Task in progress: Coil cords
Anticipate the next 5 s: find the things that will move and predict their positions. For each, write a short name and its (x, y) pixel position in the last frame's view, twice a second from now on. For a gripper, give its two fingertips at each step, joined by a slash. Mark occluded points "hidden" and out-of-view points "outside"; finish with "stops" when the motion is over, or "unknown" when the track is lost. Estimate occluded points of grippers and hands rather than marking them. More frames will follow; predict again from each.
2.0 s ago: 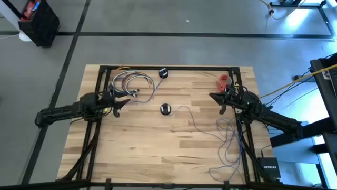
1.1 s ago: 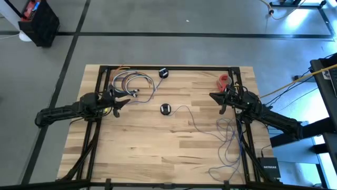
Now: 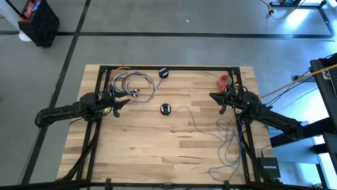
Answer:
robot's left gripper: (130, 95)/(131, 100) (130, 95)/(131, 100) (130, 95)/(131, 100) (130, 95)/(131, 100) (130, 95)/(131, 100) (130, 95)/(131, 100) (130, 95)/(131, 100) (130, 95)/(131, 100) (130, 94)/(131, 100) (128, 91)/(129, 96) (127, 87)/(128, 92)

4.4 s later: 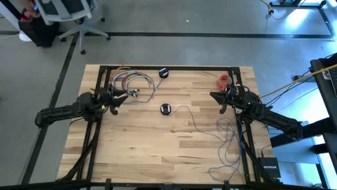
black cable spool: (165, 109) (165, 109) (165, 109) (165, 109) (165, 109) (165, 109) (164, 107) (163, 105) (162, 105) stops
robot's left gripper: (128, 91)/(129, 96) (125, 87)/(126, 92) (138, 87)/(139, 92) (143, 87)/(144, 93) stops
robot's right gripper: (210, 93)/(210, 93) (212, 91)/(212, 90) (204, 89)/(205, 85) (181, 102)/(181, 96) (173, 111)/(172, 106) (171, 112)/(170, 108) (169, 110)/(167, 107) (168, 109)/(168, 108) (166, 109)/(166, 107) (165, 110)/(163, 104) (163, 108)/(161, 103)

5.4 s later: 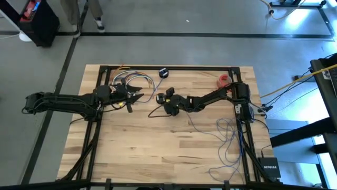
black cable spool: (161, 99) (162, 93) (163, 94) (162, 101) (162, 106) (161, 106) (161, 106) (162, 107) (164, 106) (166, 102) (168, 102)
robot's left gripper: (143, 89)/(144, 94) (143, 89)/(144, 94) (143, 89)/(144, 94) (151, 97)/(152, 103) (159, 99)/(160, 105) (159, 101)/(159, 104) (159, 102)/(159, 103) (160, 105)/(160, 105) (161, 103)/(161, 103) (164, 99)/(164, 99) (168, 98)/(168, 98)
robot's right gripper: (164, 103)/(163, 98) (165, 96)/(164, 95) (165, 93)/(165, 93) (165, 102)/(165, 102) (164, 103)/(164, 103) (163, 103)/(163, 103) (165, 103)/(165, 99) (196, 103)/(197, 99) (195, 101)/(196, 96) (179, 101)/(179, 96) (174, 100)/(174, 95)

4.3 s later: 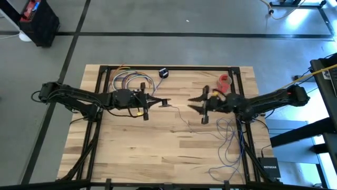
black cable spool: (165, 102) (167, 102) (169, 102) (170, 100) (170, 97) (169, 98) (169, 102) stops
robot's left gripper: (162, 99)/(162, 99) (166, 99)/(166, 99) (168, 98)/(168, 98) (168, 98)/(168, 98) (168, 94)/(168, 94) (168, 95)/(168, 95) (168, 99)/(168, 100) (168, 99)/(168, 99) (169, 98)/(169, 98) stops
robot's right gripper: (186, 105)/(186, 100) (177, 99)/(176, 93) (174, 98)/(173, 93) (174, 97)/(174, 94) (175, 99)/(174, 95) (174, 96)/(174, 92) (174, 99)/(174, 96) (175, 100)/(175, 96) (173, 101)/(172, 97) stops

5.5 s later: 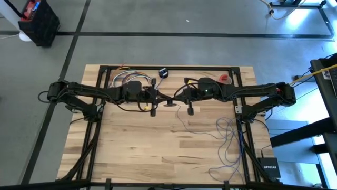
black cable spool: (170, 102) (180, 88) (183, 83) (186, 99) (187, 104) (186, 106) stops
robot's left gripper: (171, 99)/(171, 99) (170, 95)/(170, 100) (179, 98)/(180, 102) (189, 107)/(190, 111) (187, 119)/(188, 124) (190, 116)/(190, 121) (188, 114)/(189, 119) (188, 113)/(189, 118) (190, 114)/(190, 115) (179, 106)/(179, 106) (169, 99)/(169, 100)
robot's right gripper: (173, 99)/(173, 99) (184, 85)/(184, 85) (188, 81)/(188, 81) (190, 96)/(190, 96) (191, 102)/(191, 102) (190, 101)/(190, 101) (190, 101)/(190, 101) (190, 104)/(190, 104) stops

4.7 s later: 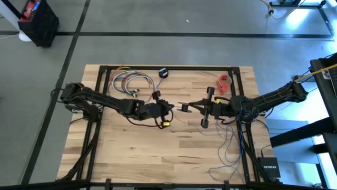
black cable spool: (185, 108) (184, 107) (185, 100) (181, 93) (181, 94) (181, 96) (182, 95) (185, 94) (184, 98) (181, 102) (175, 98)
robot's left gripper: (174, 105)/(174, 105) (167, 96)/(167, 97) (166, 97)/(166, 97) (175, 99)/(175, 100) (185, 104)/(185, 105) (187, 107)/(187, 108) (186, 108)/(186, 108) (184, 109)/(184, 110) (169, 98)/(169, 99) (164, 97)/(164, 97) (173, 103)/(173, 103)
robot's right gripper: (189, 104)/(189, 104) (188, 103)/(188, 103) (189, 98)/(190, 97) (184, 91)/(185, 91) (183, 93)/(183, 93) (181, 95)/(181, 95) (188, 91)/(189, 91) (190, 88)/(190, 88) (188, 97)/(188, 97) (184, 99)/(184, 99) (178, 95)/(178, 94)

